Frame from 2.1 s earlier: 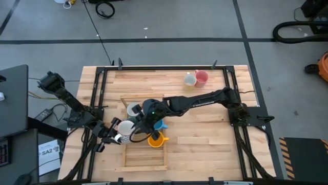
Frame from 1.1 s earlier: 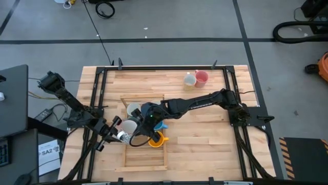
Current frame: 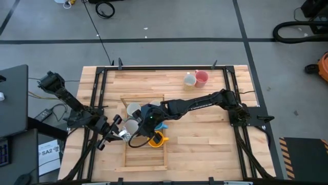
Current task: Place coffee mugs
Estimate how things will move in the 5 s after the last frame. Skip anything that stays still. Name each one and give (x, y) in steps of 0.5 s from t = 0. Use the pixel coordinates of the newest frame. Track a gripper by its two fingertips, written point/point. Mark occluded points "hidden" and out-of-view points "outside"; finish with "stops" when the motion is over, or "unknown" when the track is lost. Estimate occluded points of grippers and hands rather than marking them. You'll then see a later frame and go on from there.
white mug with dark pattern: (130, 130) (134, 128) (139, 129) (140, 131) (138, 134) (136, 137) (136, 138) (137, 139) stops
robot's left gripper: (124, 137)/(122, 139) (127, 132)/(123, 138) (128, 122)/(127, 129) (122, 102)/(124, 107) (122, 101)/(124, 106) stops
robot's right gripper: (136, 135)/(135, 134) (141, 133)/(140, 133) (148, 137)/(148, 136) (145, 138)/(144, 138) (140, 140)/(140, 139) (141, 145)/(140, 144) (142, 148)/(141, 147) (142, 146)/(142, 145) (144, 144)/(143, 143) stops

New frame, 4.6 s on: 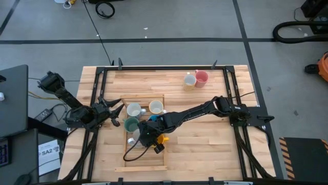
robot's left gripper: (121, 100)/(124, 104) (121, 100)/(124, 104) (121, 100)/(124, 104) (121, 100)/(124, 104) (121, 100)/(124, 105) (122, 100)/(125, 105) (122, 100)/(125, 105) (122, 100)/(125, 105) (122, 100)/(125, 105) (122, 100)/(125, 105) (127, 107)/(129, 113)
robot's right gripper: (144, 144)/(143, 143) (144, 144)/(142, 141) (144, 146)/(141, 141) (144, 146)/(141, 141) (142, 141)/(139, 136) (151, 125)/(149, 118) (175, 97)/(174, 91) (181, 78)/(182, 72) (184, 82)/(186, 77) (184, 86)/(185, 81) (183, 86)/(185, 82)

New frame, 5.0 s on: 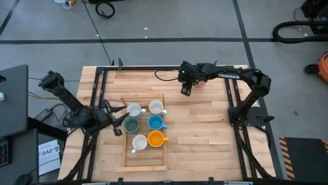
robot's left gripper: (127, 107)/(129, 113) (129, 130)/(128, 136) (124, 155)/(125, 159) (130, 150)/(132, 154) (128, 150)/(131, 154) (130, 149)/(133, 153) (130, 148)/(134, 152) (132, 149)/(136, 153) (133, 149)/(135, 151) (128, 146)/(130, 148) (129, 145)/(130, 148)

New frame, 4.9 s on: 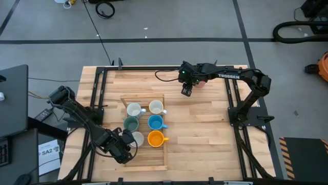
white mug with yellow pattern: hidden hidden hidden hidden hidden hidden hidden hidden (184, 92) (180, 104) (177, 116)
robot's left gripper: (129, 145)/(130, 148) (127, 145)/(129, 151) (126, 145)/(129, 152) (125, 144)/(127, 151) (126, 138)/(128, 144) (127, 136)/(129, 143) (127, 136)/(129, 143) (128, 137)/(130, 144) (136, 139)/(136, 147) (145, 129)/(144, 139) (156, 111)/(157, 119)
robot's right gripper: (184, 86)/(185, 82) (184, 86)/(185, 82) (184, 86)/(185, 82) (184, 83)/(186, 79) (183, 84)/(186, 80) (184, 88)/(187, 84) (185, 87)/(186, 86) (184, 88)/(184, 87) (183, 94)/(183, 93) (183, 115)/(182, 113) (181, 127)/(180, 125)

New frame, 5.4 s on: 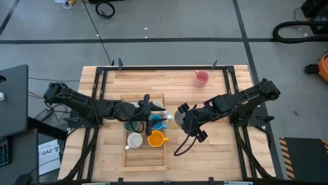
white mug with yellow pattern: (177, 120) (178, 122) (177, 122) (176, 122) (176, 122) (176, 121) (174, 121) (172, 124) (165, 131) (159, 138) (156, 142)
robot's left gripper: (165, 110)/(166, 118) (169, 114)/(169, 123) (169, 116)/(169, 122) (169, 118)/(169, 120) (169, 117)/(169, 121) (169, 117)/(169, 120) (167, 117)/(167, 120) (166, 118)/(166, 121) (164, 120)/(163, 123) (156, 127)/(155, 130) (151, 137)/(150, 141)
robot's right gripper: (181, 129)/(181, 127) (182, 132)/(182, 131) (182, 132)/(181, 131) (182, 132)/(181, 131) (182, 132)/(180, 130) (182, 134)/(179, 129) (182, 131)/(178, 126) (182, 131)/(178, 126) (185, 130)/(181, 125) (183, 129)/(180, 123) (167, 131)/(165, 124)

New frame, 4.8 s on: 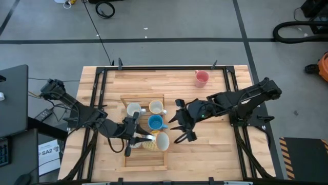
white mug with yellow pattern: (156, 142) (155, 142) (155, 142) (155, 142) (155, 140) (156, 144) (155, 145) (149, 149) (141, 154) (141, 157) (141, 156)
robot's left gripper: (152, 135)/(151, 139) (151, 136)/(150, 140) (151, 136)/(150, 139) (151, 136)/(150, 139) (151, 135)/(150, 138) (151, 136)/(149, 143) (137, 126)/(135, 134) (126, 114)/(126, 122) stops
robot's right gripper: (171, 130)/(169, 123) (166, 132)/(164, 126) (164, 132)/(162, 126) (159, 137)/(157, 131) (156, 135)/(156, 133) (157, 137)/(157, 136) (156, 136)/(155, 135) (143, 145)/(143, 143) (138, 149)/(138, 147) (139, 152)/(139, 150) (139, 152)/(139, 150)

